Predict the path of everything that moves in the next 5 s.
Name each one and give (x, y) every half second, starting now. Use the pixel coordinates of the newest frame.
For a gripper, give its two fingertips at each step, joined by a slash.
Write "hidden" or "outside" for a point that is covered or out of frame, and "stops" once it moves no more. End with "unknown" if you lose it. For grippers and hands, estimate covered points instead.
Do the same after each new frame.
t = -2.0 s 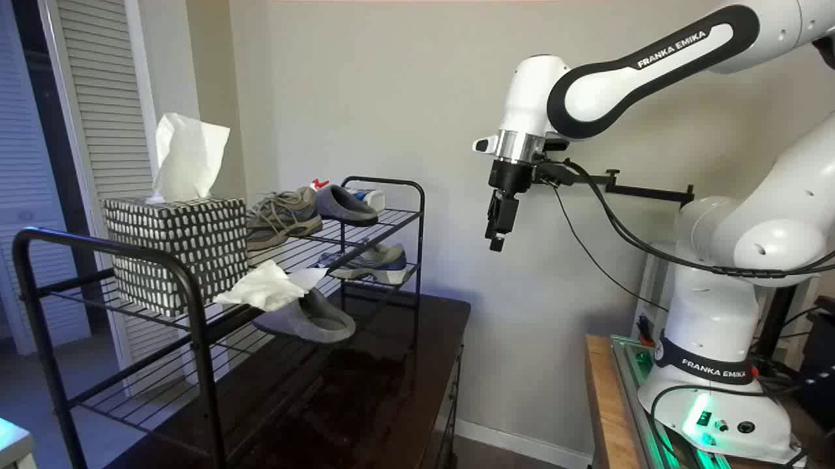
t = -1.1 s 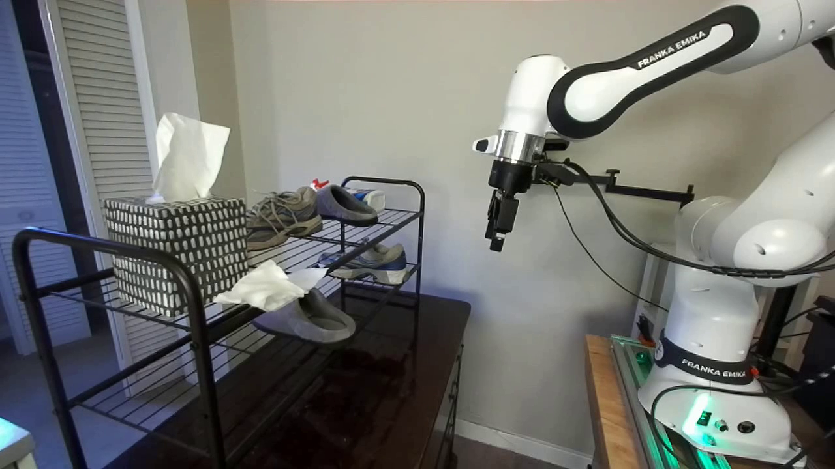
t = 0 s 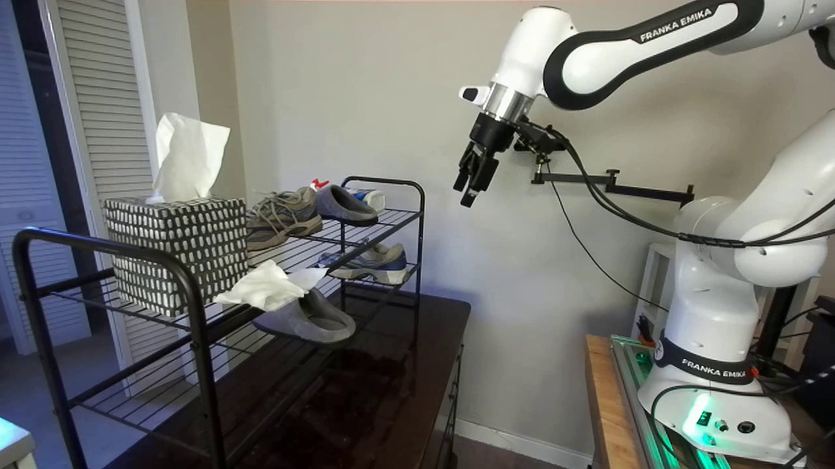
gripper: (457, 191)/(464, 206) (414, 142)/(426, 160) (363, 133)/(387, 154) (346, 139)/(374, 160) (340, 160)/(373, 179) (325, 167)/(356, 186) (312, 172)/(341, 188) (308, 170)/(336, 186) (318, 177)/(345, 190) (315, 181)/(339, 192) (312, 198)/(338, 205)

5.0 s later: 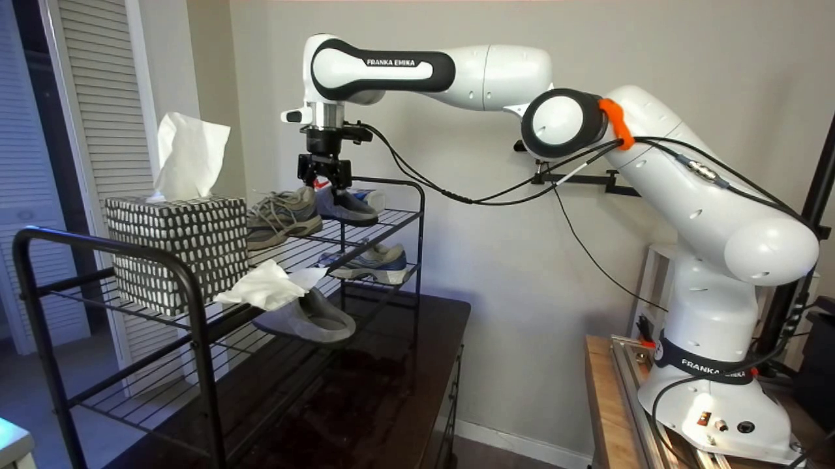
gray and blue sneaker: (279, 221) (275, 221) (273, 221) (275, 221) (278, 221) (280, 220) (280, 220) (279, 220) (279, 220) (284, 219) (299, 213)
gripper: (312, 198)/(338, 205) (303, 198)/(326, 207) (302, 197)/(321, 210) (302, 193)/(321, 206) (294, 195)/(319, 206) (317, 196)/(343, 202) (312, 193)/(329, 204) (301, 193)/(317, 206) (303, 197)/(314, 205) (313, 196)/(322, 202) (329, 168)/(340, 172)

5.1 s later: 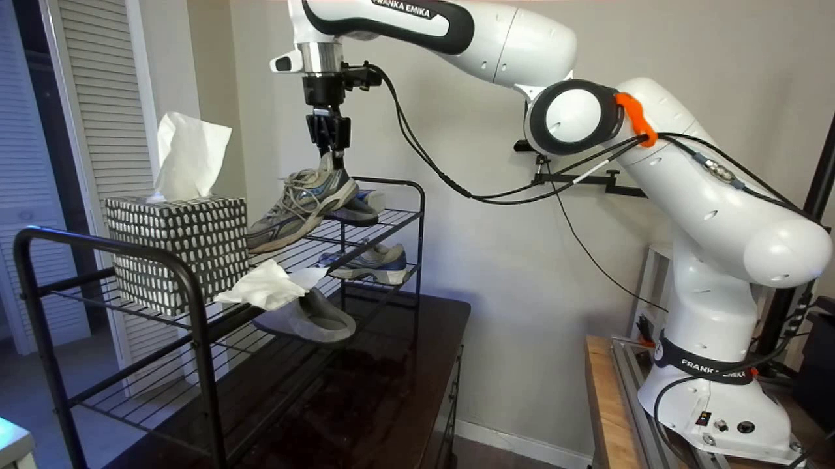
gripper: (328, 164)/(339, 167) (328, 160)/(339, 164) (334, 173)/(344, 176) (343, 186)/(355, 190) (342, 170)/(359, 176) (348, 163)/(357, 172) (356, 170)/(353, 183) (360, 183)/(342, 196) (359, 189)/(333, 200) (352, 200)/(340, 206) (352, 200)/(340, 206)

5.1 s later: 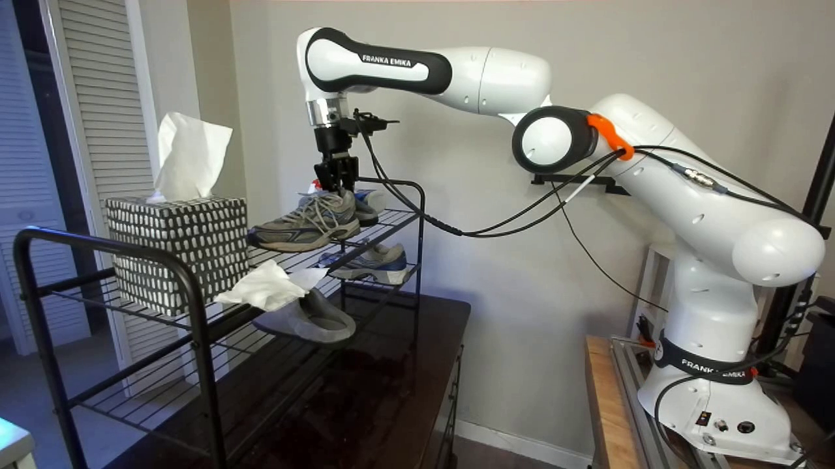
gray and blue sneaker: (308, 223) (308, 223) (309, 222) (313, 221) (314, 213) (309, 191) (312, 181) (318, 180) (335, 169) (371, 154) (408, 181)
gripper: (352, 200)/(340, 206) (352, 201)/(341, 206) (351, 200)/(340, 205) (352, 202)/(347, 204) (366, 198)/(361, 200) (367, 178)/(360, 178) (369, 171)/(362, 172) (368, 171)/(360, 171) (392, 154)/(384, 155) (425, 141)/(418, 142) (457, 165)/(451, 167)

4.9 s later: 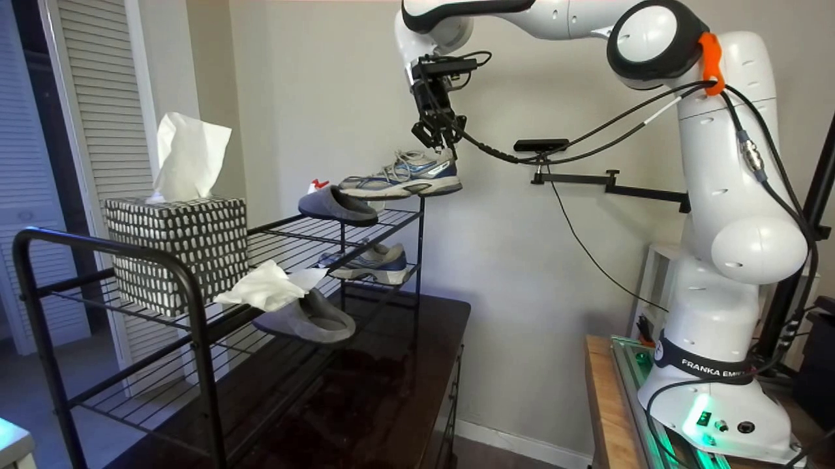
gray and blue sneaker: (406, 177) (416, 191) (445, 198) (461, 209) (468, 216) (467, 220) (463, 225) (459, 230) (445, 236) (429, 243) (414, 250)
gripper: (454, 161)/(447, 163) (463, 168)/(457, 170) (474, 166)/(470, 169) (481, 168)/(479, 172) (491, 173)/(488, 178) (498, 177)/(492, 181) (488, 186)/(481, 189) (499, 201)/(493, 204) (486, 217)/(478, 219) (471, 231)/(463, 233) (457, 237)/(450, 238)

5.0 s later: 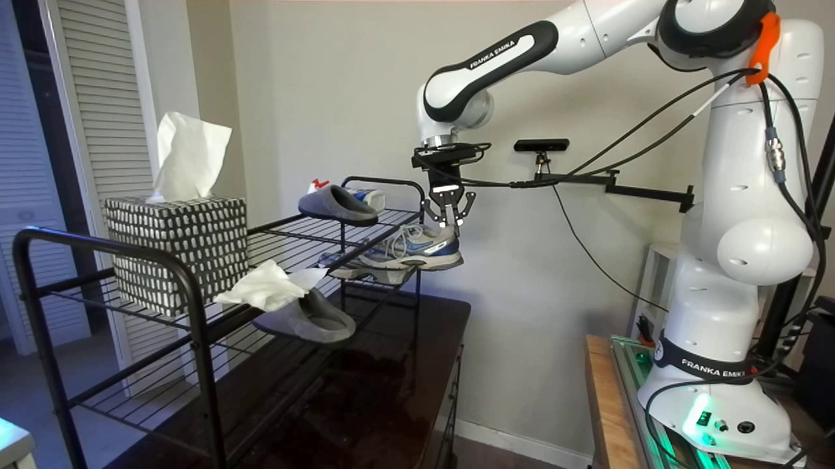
gray and blue sneaker: (414, 250) (407, 260) (405, 269) (404, 272) (398, 272) (388, 275) (380, 276) (377, 274) (375, 273) (374, 278) (373, 280)
gripper: (457, 237)/(450, 238) (452, 247)/(445, 248) (450, 262)/(443, 263) (451, 264)/(443, 264) (444, 265)/(437, 265) (433, 271)/(426, 271) (422, 275)/(415, 274) (417, 271)/(410, 270) (415, 270)/(408, 269) (417, 271)/(405, 268) (430, 273)/(400, 267)

